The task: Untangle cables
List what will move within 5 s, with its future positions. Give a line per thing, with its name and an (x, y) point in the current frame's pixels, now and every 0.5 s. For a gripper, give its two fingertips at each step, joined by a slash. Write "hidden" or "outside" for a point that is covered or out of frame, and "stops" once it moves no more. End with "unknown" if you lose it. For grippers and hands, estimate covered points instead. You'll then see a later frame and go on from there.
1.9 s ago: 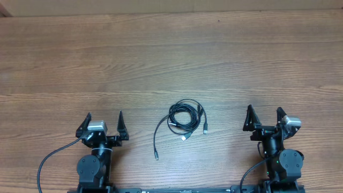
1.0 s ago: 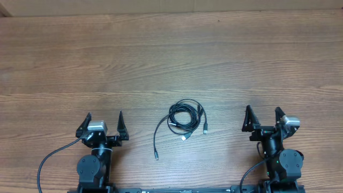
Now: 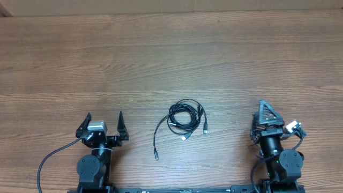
robot's left gripper: (91, 114)/(120, 113) (91, 114)/(120, 113) (91, 114)/(120, 113) (91, 114)/(120, 113) (91, 114)/(120, 113) (91, 114)/(120, 113) (85, 109)/(115, 107) (12, 124)/(74, 120) outside/(62, 19) outside outside/(78, 20)
robot's right gripper: (262, 102)/(255, 113) (269, 102)/(248, 114) (274, 99)/(251, 108) (254, 103)/(263, 102) (263, 88)/(294, 94) (247, 82)/(275, 88) (242, 84)/(270, 88) (237, 84)/(265, 88) (224, 86)/(251, 88) (240, 93)/(272, 93) (245, 93)/(279, 93)

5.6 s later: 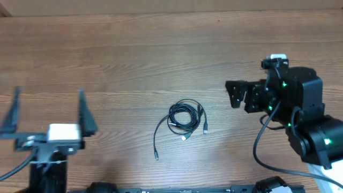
robot's left gripper: (27, 84)/(84, 90) (54, 81)/(106, 96) (39, 81)/(94, 89) (56, 73)/(103, 83) (95, 65)/(130, 79) (115, 61)/(145, 76) (130, 67)/(156, 72) (151, 87)/(172, 89) (144, 95)/(167, 97) (149, 115)/(170, 111) (152, 118)/(175, 116)
robot's right gripper: (227, 84)/(256, 81) (214, 56)/(243, 45) outside (245, 23)/(291, 9) (229, 75)/(262, 65) (225, 80)/(256, 75) (210, 78)/(234, 82) (196, 90)/(215, 99) (200, 98)/(219, 109) (198, 109)/(216, 125) (197, 118)/(217, 132)

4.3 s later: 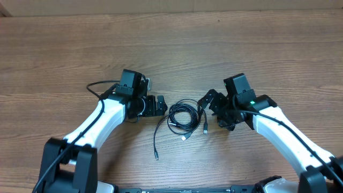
long black cable: (180, 119) (180, 119) (180, 119) (180, 119) (180, 119) (180, 119) (180, 119) (181, 118) (183, 118) (184, 115) (184, 111)
shorter black USB cable: (186, 117) (186, 117) (186, 117) (186, 117) (186, 117) (186, 117) (186, 117) (186, 117) (186, 116) (188, 113) (190, 111)
robot's left gripper: (144, 111)/(166, 108) (152, 117)/(173, 114) (147, 113)/(171, 112) (146, 111)/(170, 112) (157, 111)/(180, 117) (155, 110)/(178, 116) (154, 109)/(177, 115) (167, 112)/(173, 113) (173, 112)/(173, 112) (175, 101)/(175, 101) (158, 86)/(182, 95)
robot's right gripper: (200, 104)/(218, 119) (195, 113)/(214, 128) (199, 119)/(221, 131) (197, 121)/(220, 126) (194, 125)/(218, 125) (188, 121)/(211, 120) (191, 119)/(214, 119) (198, 119)/(206, 119) (198, 119)/(198, 119) (200, 113)/(200, 113) (204, 110)/(204, 110)

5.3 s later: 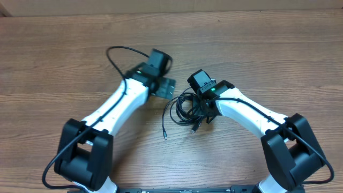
long black cable: (184, 110) (193, 104) (203, 94) (210, 100) (208, 103) (206, 102) (190, 85) (160, 71) (149, 79) (115, 86) (111, 82)
shorter black USB cable: (191, 110) (201, 101) (210, 91) (216, 97) (215, 99) (213, 99) (205, 90) (196, 86) (186, 95) (134, 101) (123, 101)
robot's left gripper: (143, 83)/(167, 88) (146, 89)/(168, 96) (175, 93)/(190, 104) (185, 81)/(196, 98) (191, 87)/(197, 111) (192, 90)/(197, 107) (174, 73)/(174, 73) (85, 54)/(85, 54) (79, 57)/(79, 57) (79, 57)/(79, 57) (99, 51)/(99, 51)
robot's right gripper: (204, 110)/(204, 110) (206, 78)/(206, 78) (222, 75)/(222, 75) (225, 82)/(225, 82) (223, 83)/(223, 83) (222, 84)/(222, 84) (231, 89)/(231, 89) (270, 93)/(271, 93) (314, 100)/(314, 100) (289, 88)/(300, 94) (224, 77)/(252, 81)

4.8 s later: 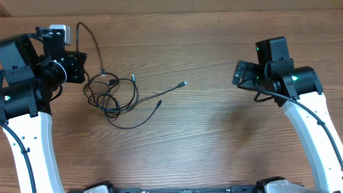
long black cable: (106, 86) (120, 75) (133, 75) (131, 73) (138, 65) (147, 56) (171, 55) (196, 83) (216, 93) (210, 100) (207, 100)
shorter black USB cable: (120, 102) (130, 99) (150, 104) (148, 104) (169, 89) (195, 71) (238, 65) (265, 88) (265, 91) (258, 93) (256, 95)
robot's left gripper: (87, 55)/(87, 55) (112, 40)/(112, 40) (113, 38)/(113, 39) (113, 37)/(113, 37) (113, 38)/(113, 38) (102, 34)/(102, 34) (100, 31)/(100, 31) (106, 36)/(106, 36) (157, 69)/(157, 69) (156, 84)/(156, 84) (157, 79)/(178, 87)
robot's right gripper: (236, 74)/(266, 81) (206, 77)/(229, 82) (165, 85)/(182, 87) (136, 106)/(152, 96) (144, 101)/(144, 101) (179, 84)/(179, 84) (246, 47)/(246, 47) (288, 66)/(288, 66) (283, 70)/(283, 70) (272, 72)/(272, 72) (270, 71)/(270, 71)

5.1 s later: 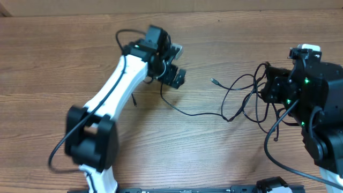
long black cable: (206, 99) (206, 100) (206, 100) (205, 98) (200, 92) (183, 85) (154, 78) (131, 72) (132, 74) (134, 82) (135, 82)
shorter black USB cable: (256, 95) (252, 98) (252, 98) (251, 96) (247, 93) (244, 95) (251, 101) (257, 107) (256, 108) (232, 105) (232, 105)
robot's left gripper: (165, 70)/(186, 80) (212, 81)/(221, 103) (228, 98)/(233, 124) (234, 106)/(235, 115) (223, 96)/(223, 96) (170, 72)/(171, 72) (125, 59)/(125, 59) (89, 60)/(89, 60) (90, 59)/(90, 59) (91, 59)/(91, 59) (95, 59)/(95, 59)
robot's right gripper: (269, 71)/(269, 71) (261, 72)/(261, 72) (260, 72)/(260, 72) (260, 72)/(260, 72) (263, 77)/(263, 77) (278, 83)/(278, 83) (302, 90)/(302, 90) (328, 97)/(328, 97) (314, 92)/(318, 95) (264, 84)/(295, 94) (247, 96)/(272, 110)

